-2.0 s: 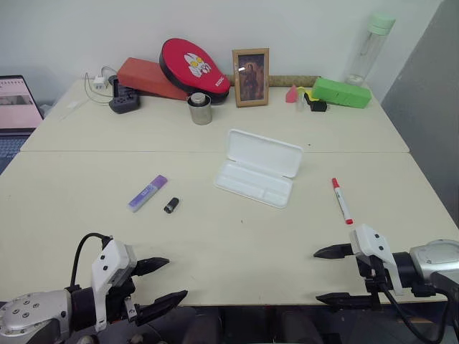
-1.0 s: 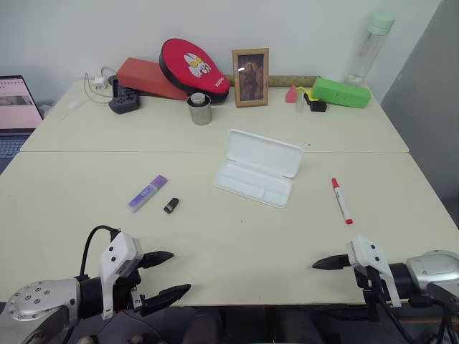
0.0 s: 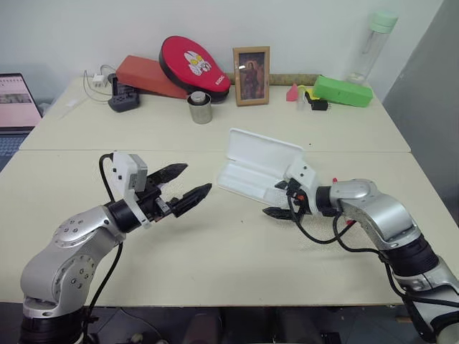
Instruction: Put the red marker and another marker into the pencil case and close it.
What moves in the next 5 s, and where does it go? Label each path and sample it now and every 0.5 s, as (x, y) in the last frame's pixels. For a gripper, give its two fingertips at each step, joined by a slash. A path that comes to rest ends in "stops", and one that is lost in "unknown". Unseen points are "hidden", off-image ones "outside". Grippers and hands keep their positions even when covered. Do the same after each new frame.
white plastic pencil case: (259, 168) (262, 168) (259, 172) (236, 197) (235, 197) (235, 197) (237, 197) (237, 197) (237, 197) (237, 197) (232, 197)
red and white marker: (342, 201) (341, 200) (340, 200) (339, 199) (339, 199) (339, 199) (339, 199) (339, 199) (339, 199) (341, 198) (264, 206)
left gripper: (188, 165)/(212, 184) (202, 172)/(224, 196) (207, 182)/(227, 208) (190, 206)/(209, 234) (191, 205)/(211, 233) (191, 201)/(210, 229) (192, 196)/(212, 223) (248, 184)/(263, 219) (263, 175)/(278, 209) (263, 173)/(278, 207) (199, 196)/(218, 223)
right gripper: (275, 186)/(263, 210) (272, 193)/(265, 207) (270, 202)/(266, 209) (263, 226)/(263, 231) (260, 225)/(261, 231) (249, 204)/(252, 234) (279, 173)/(272, 205) (349, 192)/(332, 199) (345, 196)/(329, 201) (342, 196)/(336, 200) (265, 201)/(265, 209)

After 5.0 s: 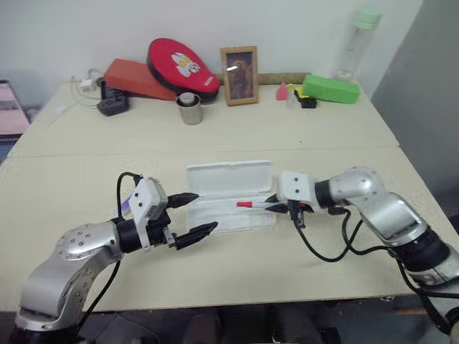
red and white marker: (264, 206) (242, 203) (239, 203) stops
purple marker: (138, 196) (138, 196) (138, 196) (138, 196) (138, 196) (140, 195) (146, 195) (180, 207) (225, 219) (222, 219) (221, 220)
left gripper: (199, 196)/(218, 223) (183, 195)/(204, 222) (180, 191)/(203, 216) (132, 186)/(158, 198) (129, 191)/(153, 201) (135, 193)/(153, 201) (141, 193)/(154, 201) (178, 203)/(186, 215) (223, 213)/(227, 227) (220, 211)/(224, 226) (222, 212)/(223, 227)
right gripper: (265, 201)/(265, 209) (242, 198)/(243, 206) (230, 186)/(234, 213) (227, 171)/(226, 208) (231, 167)/(224, 204) (243, 167)/(236, 203) (259, 168)/(253, 204) (278, 175)/(272, 210) (286, 178)/(278, 212) stops

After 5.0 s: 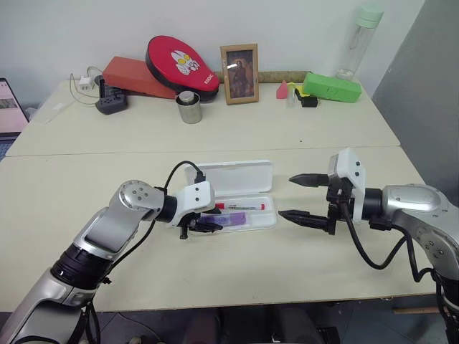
small black cylinder: hidden hidden (164, 206) (163, 207) (163, 207) (161, 206) (222, 208) (241, 210) (259, 212) (263, 215) (261, 218)
left gripper: (222, 212)/(223, 227) (196, 204)/(206, 224) (164, 197)/(183, 217) (153, 193)/(177, 206) (160, 200)/(177, 209) (161, 203)/(169, 207) (228, 204)/(230, 211) (245, 205)/(248, 214) (263, 207)/(266, 216) (267, 208)/(270, 218) (272, 202)/(277, 221)
right gripper: (288, 180)/(278, 212) (282, 179)/(273, 213) (272, 177)/(265, 213) (267, 178)/(261, 214) (269, 178)/(263, 215) (269, 179)/(263, 216) (290, 177)/(281, 212) (295, 178)/(283, 212) (299, 179)/(284, 212) stops

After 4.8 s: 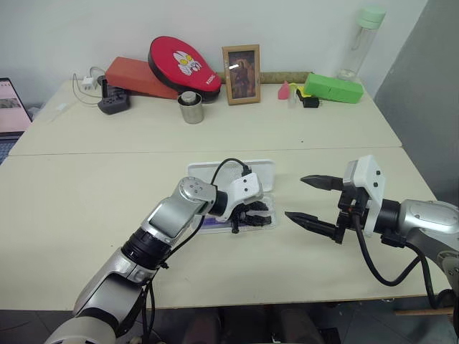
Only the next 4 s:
white plastic pencil case: (232, 197) (232, 197) (232, 197) (232, 197) (232, 197) (233, 206) (234, 213) stops
left gripper: (269, 209)/(271, 222) (277, 190)/(285, 219) (230, 134)/(242, 158) (218, 139)/(224, 148) (222, 155)/(224, 158) (229, 189)/(230, 191) (229, 207)/(231, 211) (199, 180)/(209, 189) (168, 156)/(188, 171)
right gripper: (301, 179)/(285, 212) (300, 177)/(284, 211) (300, 168)/(285, 202) (301, 166)/(285, 199) (301, 166)/(285, 199) (301, 166)/(285, 199) (302, 166)/(286, 198) (307, 167)/(291, 196) (312, 163)/(296, 189)

